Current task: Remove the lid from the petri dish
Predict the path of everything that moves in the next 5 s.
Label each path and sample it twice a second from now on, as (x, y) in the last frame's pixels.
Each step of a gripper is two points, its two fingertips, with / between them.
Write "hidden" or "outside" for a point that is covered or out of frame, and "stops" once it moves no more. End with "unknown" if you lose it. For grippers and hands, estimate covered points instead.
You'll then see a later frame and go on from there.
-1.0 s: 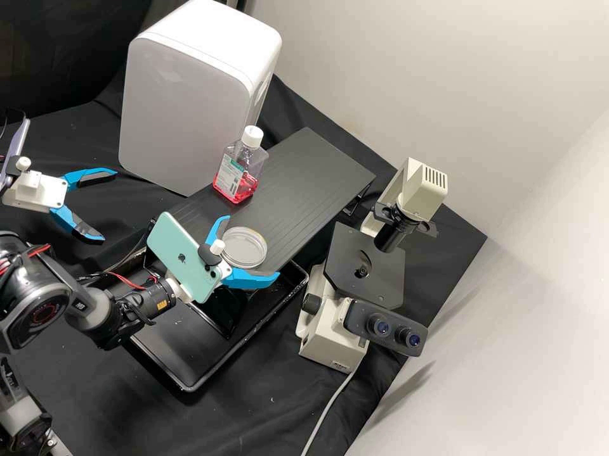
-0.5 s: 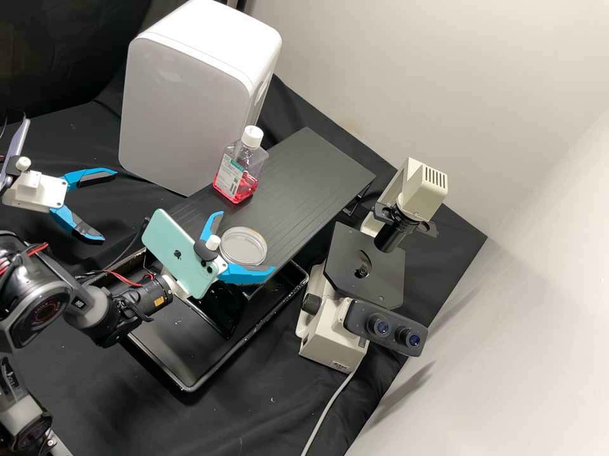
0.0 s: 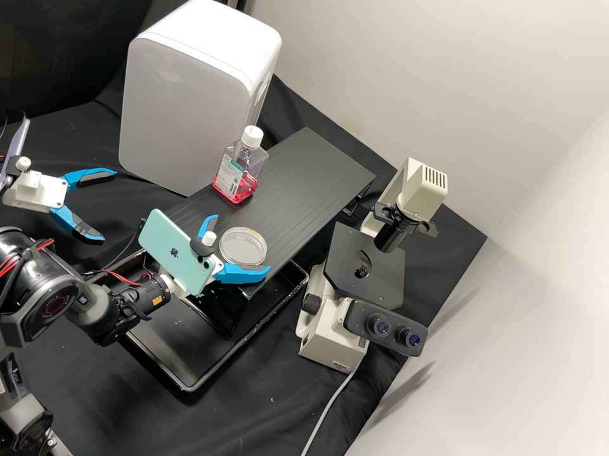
clear petri dish lid: (244, 246) (244, 246) (244, 246) (244, 247) (245, 246) (245, 245) (244, 240) (242, 232) (224, 221) (216, 218) (218, 223)
robot's right gripper: (266, 271)/(213, 218) (265, 266)/(226, 226) (265, 266)/(227, 225) (265, 266)/(227, 225) (268, 262)/(229, 220) (251, 238)/(207, 198) (238, 235)/(192, 199) (241, 241)/(197, 205) (237, 237)/(192, 203) (241, 245)/(181, 198) (242, 245)/(182, 199)

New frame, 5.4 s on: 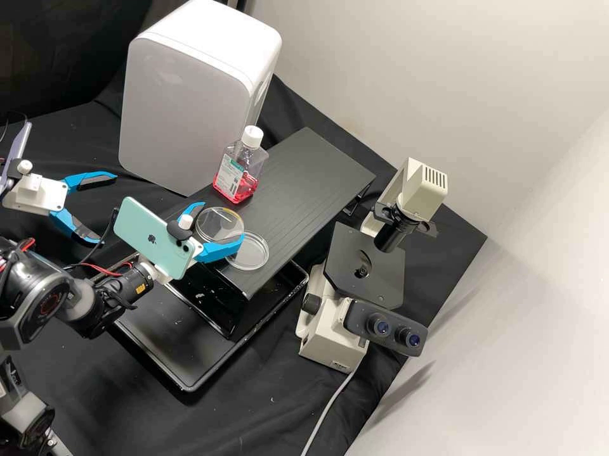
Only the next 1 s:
robot's right gripper: (241, 240)/(197, 205) (236, 237)/(192, 202) (242, 245)/(182, 199)

